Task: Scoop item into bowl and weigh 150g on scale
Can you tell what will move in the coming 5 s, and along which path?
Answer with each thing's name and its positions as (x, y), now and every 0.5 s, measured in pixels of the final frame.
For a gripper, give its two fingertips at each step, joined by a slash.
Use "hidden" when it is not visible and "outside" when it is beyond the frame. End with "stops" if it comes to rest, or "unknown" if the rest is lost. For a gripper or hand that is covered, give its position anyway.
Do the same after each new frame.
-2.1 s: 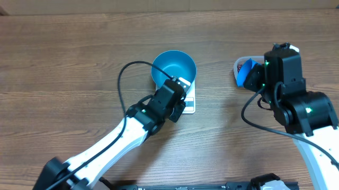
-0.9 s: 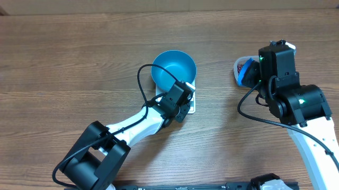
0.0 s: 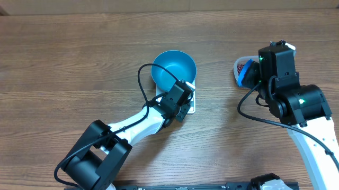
blue plastic scoop: (248, 73) (248, 73) (248, 74) (248, 74) (248, 74) (248, 74) (248, 74) (248, 74) (248, 76) (248, 78) (248, 80)
robot's left gripper: (179, 103)/(179, 103) (179, 103)/(179, 103) (179, 103)/(179, 103) (178, 102)/(178, 102) (178, 102)/(178, 102) (178, 102)/(178, 102) (178, 103)/(178, 103) (164, 104)/(180, 117) (153, 104)/(177, 119) (143, 103)/(168, 118) (145, 99)/(170, 114)

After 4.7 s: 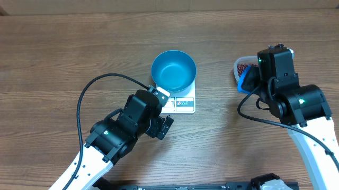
blue plastic scoop: (248, 79) (248, 81) (247, 82) (246, 82) (246, 82) (246, 82) (254, 76) (268, 72) (268, 68) hidden hidden
robot's left gripper: (143, 103)/(168, 118) (146, 98)/(170, 114) (144, 108)/(167, 124) (146, 110)/(168, 125) (146, 106)/(169, 121) stops
robot's right gripper: (255, 76)/(255, 76) (256, 78)/(256, 78) (255, 79)/(255, 79) (254, 79)/(254, 79) (254, 79)/(254, 79) (254, 79)/(254, 79) (266, 70)/(266, 70) (271, 60)/(271, 60) (268, 59)/(268, 59) (258, 64)/(258, 64) (253, 66)/(253, 66)

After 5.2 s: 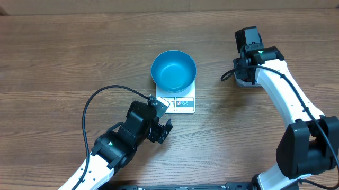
blue plastic scoop: hidden hidden (253, 74) (256, 72) (258, 71) (256, 71) (255, 71) (255, 71) (259, 70) (260, 69) (249, 60)
robot's right gripper: (251, 68)/(251, 68) (247, 70)/(247, 70) (249, 68)/(249, 68) (254, 68)/(254, 68) (260, 73)/(260, 73) (256, 74)/(256, 74) (255, 75)/(256, 75) (258, 75)/(258, 75) (264, 75)/(264, 75) (271, 74)/(271, 74) (266, 67)/(266, 67)

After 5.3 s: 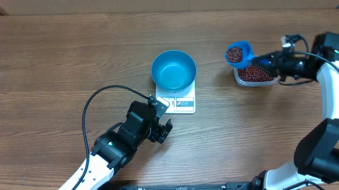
blue plastic scoop: (243, 55) (201, 50) (180, 64) (178, 66) hidden hidden hidden hidden hidden hidden (254, 74)
robot's right gripper: (252, 61)/(252, 61) (211, 56)/(211, 56) (186, 69)/(186, 69) (188, 68)/(188, 68) (186, 69)/(186, 69) (184, 70)/(184, 70) (190, 62)/(190, 62) (268, 49)/(268, 49) (263, 61)/(263, 61) (259, 68)/(259, 68) (259, 72)/(259, 72)

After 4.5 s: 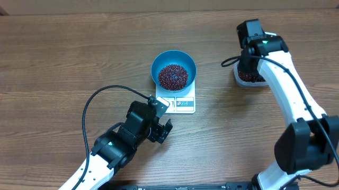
blue plastic scoop: hidden (254, 74) hidden hidden hidden (252, 73) (254, 72) (253, 71) (254, 71) (257, 71) (259, 67)
robot's right gripper: (259, 68)/(259, 68) (259, 72)/(259, 72) (252, 78)/(252, 78) (246, 79)/(246, 79) (241, 75)/(241, 75) (246, 76)/(246, 76) (250, 78)/(250, 78) (246, 78)/(246, 78) (246, 79)/(246, 79) (257, 80)/(257, 80) (265, 79)/(265, 79)

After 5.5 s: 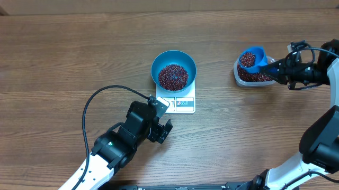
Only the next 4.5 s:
blue plastic scoop: (256, 61) (229, 44) (184, 57) (184, 64) (186, 61) (184, 61) (185, 60) hidden hidden hidden
robot's right gripper: (260, 70)/(260, 70) (236, 58)/(236, 58) (193, 67)/(193, 67) (189, 70)/(189, 70) (193, 67)/(193, 67) (189, 69)/(189, 69) (191, 66)/(191, 66) (189, 66)/(189, 66) (192, 68)/(192, 68) (246, 57)/(246, 57)

